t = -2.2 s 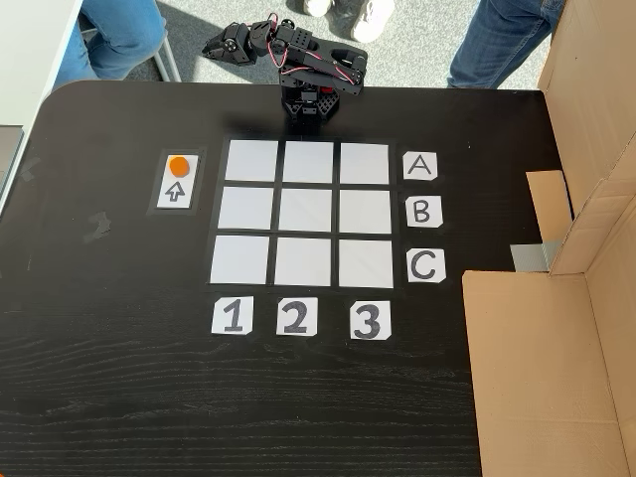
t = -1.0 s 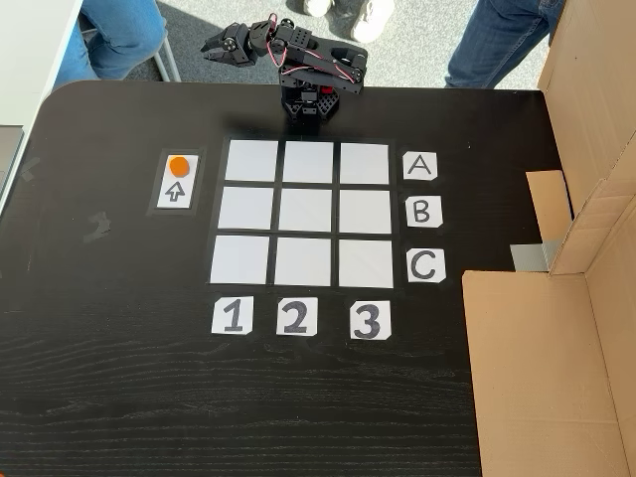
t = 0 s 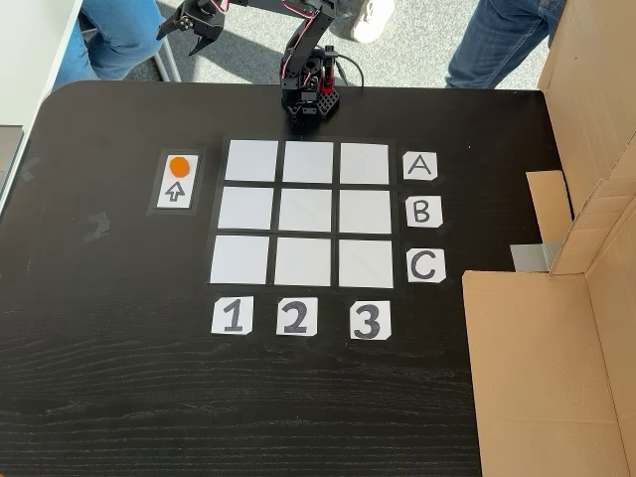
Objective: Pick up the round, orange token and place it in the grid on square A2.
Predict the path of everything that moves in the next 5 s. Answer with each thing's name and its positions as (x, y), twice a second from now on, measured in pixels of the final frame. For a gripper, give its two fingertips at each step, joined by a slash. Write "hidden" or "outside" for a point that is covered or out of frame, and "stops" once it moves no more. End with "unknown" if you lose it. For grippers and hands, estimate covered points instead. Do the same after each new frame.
round orange token: (179, 166) (179, 166) (179, 166) (179, 166) (179, 166) (179, 166) (179, 166) (179, 163) (175, 148) (183, 119) (219, 117)
gripper: (187, 55)/(163, 45) (173, 66)/(147, 61) (175, 95)/(141, 96) (185, 119)/(150, 125) (186, 141)/(153, 153) (191, 157)/(159, 171) (195, 165)/(164, 181) (191, 168)/(181, 173) (183, 153)/(172, 157) (187, 121)/(179, 126) (221, 117)/(219, 125)

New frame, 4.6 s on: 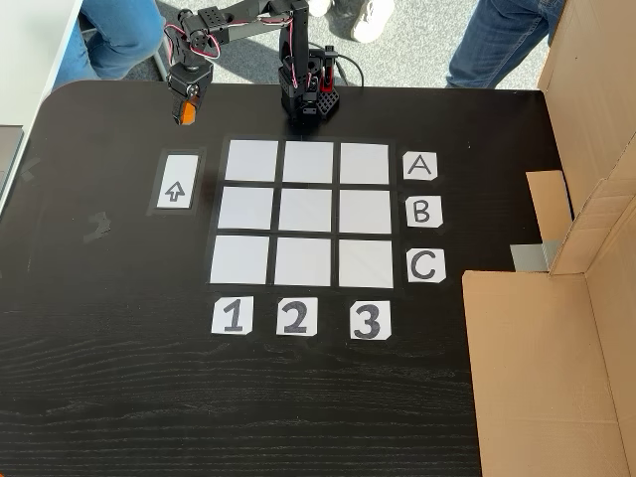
round orange token: (185, 113) (228, 118) (267, 130) (295, 140) (302, 148) (302, 150) (303, 153) stops
gripper: (192, 116)/(185, 122) (230, 120)/(230, 128) (274, 134)/(280, 141) (293, 141)/(302, 146) (299, 148)/(308, 153) (299, 151)/(308, 155) (299, 150)/(322, 162) (295, 150)/(329, 176) (261, 145)/(277, 161) (169, 40)/outside outside

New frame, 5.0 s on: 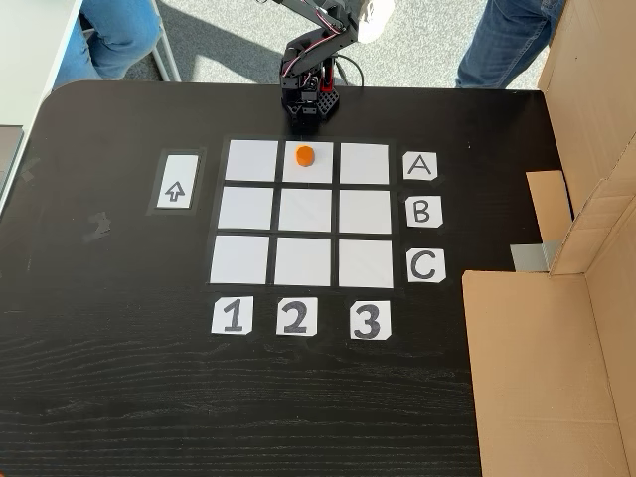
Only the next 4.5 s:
gripper: outside (189, 21)/(189, 21) (200, 51)/(200, 51) stops

